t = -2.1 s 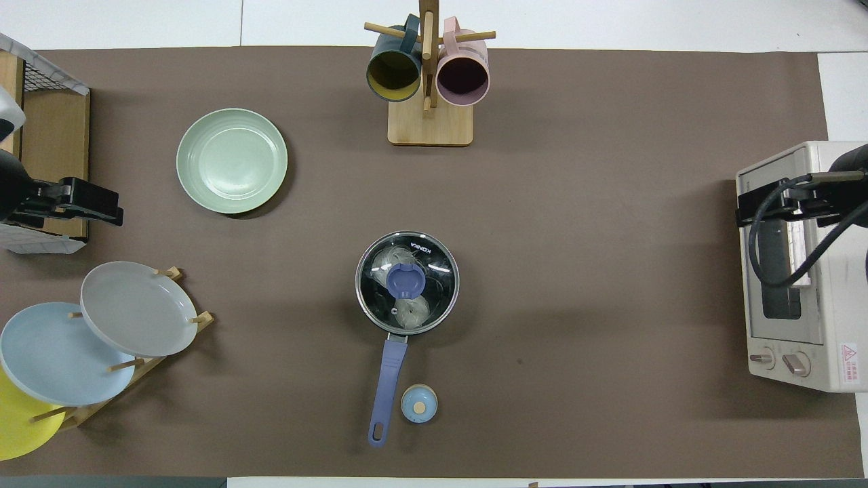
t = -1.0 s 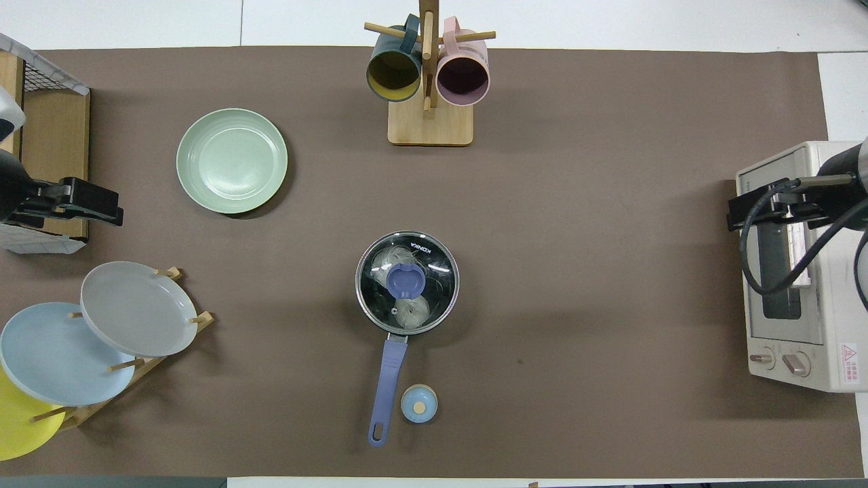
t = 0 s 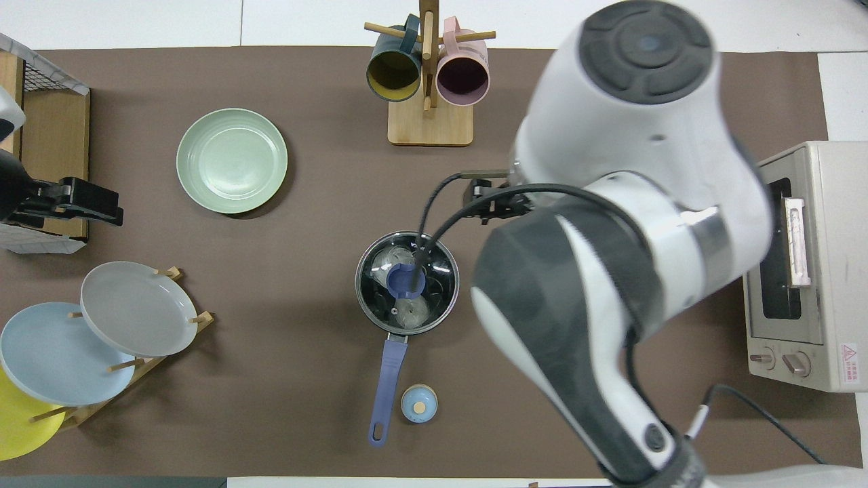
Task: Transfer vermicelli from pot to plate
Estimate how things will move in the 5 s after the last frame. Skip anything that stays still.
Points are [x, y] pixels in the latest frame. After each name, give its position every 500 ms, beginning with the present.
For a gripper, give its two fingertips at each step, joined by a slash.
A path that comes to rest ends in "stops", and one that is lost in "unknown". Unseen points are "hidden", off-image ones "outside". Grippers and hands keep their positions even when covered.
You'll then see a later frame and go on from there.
glass lid with blue knob: [407, 282] [407, 282] hidden hidden hidden [496, 216] [552, 202] [590, 198] [599, 235] stops
robot's left gripper: [113, 215]/[38, 218] [113, 215]/[38, 218] [113, 215]/[38, 218] [113, 215]/[38, 218] [113, 215]/[38, 218] [113, 215]/[38, 218] [132, 217]/[58, 218] [352, 258]/[290, 263] [415, 284]/[362, 286] [432, 289]/[381, 291] [438, 293]/[392, 294]
robot's right gripper: [546, 219]/[477, 217] [444, 250]/[383, 246] [429, 282]/[376, 278] [425, 286]/[382, 283] [425, 284]/[388, 282] [499, 227]/[458, 230] [603, 187]/[566, 196] [626, 211]/[593, 220] [626, 227]/[593, 236] [647, 214]/[598, 227] [748, 213]/[682, 224]

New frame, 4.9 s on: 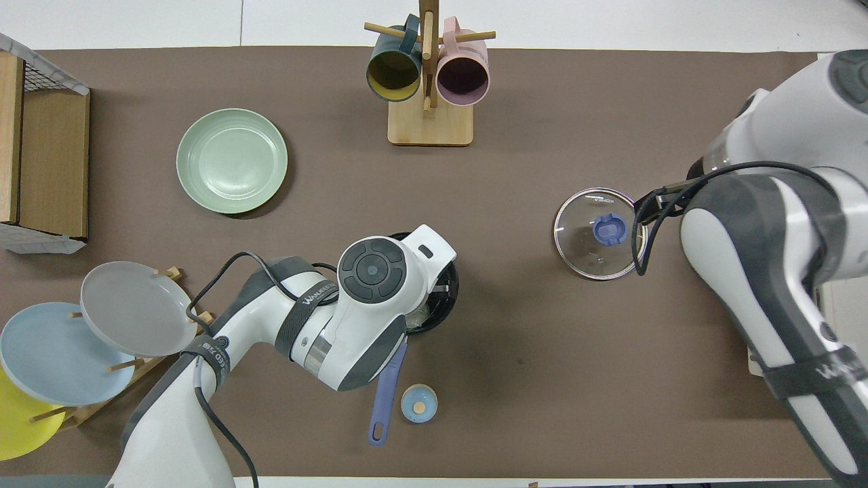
white vermicelli bundle: [403, 286] [405, 286] [359, 254] [258, 197] [205, 161] [215, 154] [220, 152] stops
robot's left gripper: [438, 293]/[390, 294] [421, 289]/[406, 290] [388, 269]/[377, 270] [234, 192]/[222, 195] [198, 154]/[187, 156] [213, 152]/[203, 153] [223, 151]/[213, 152] [218, 143]/[170, 147] [123, 171]/[53, 176] [116, 244]/[42, 249] [111, 230]/[34, 233]
robot's right gripper: [735, 209]/[671, 221] [798, 227]/[726, 235] [802, 232]/[730, 239] [807, 232]/[735, 239] [810, 232]/[738, 239] [810, 232]/[738, 238] [816, 224]/[742, 231] stops

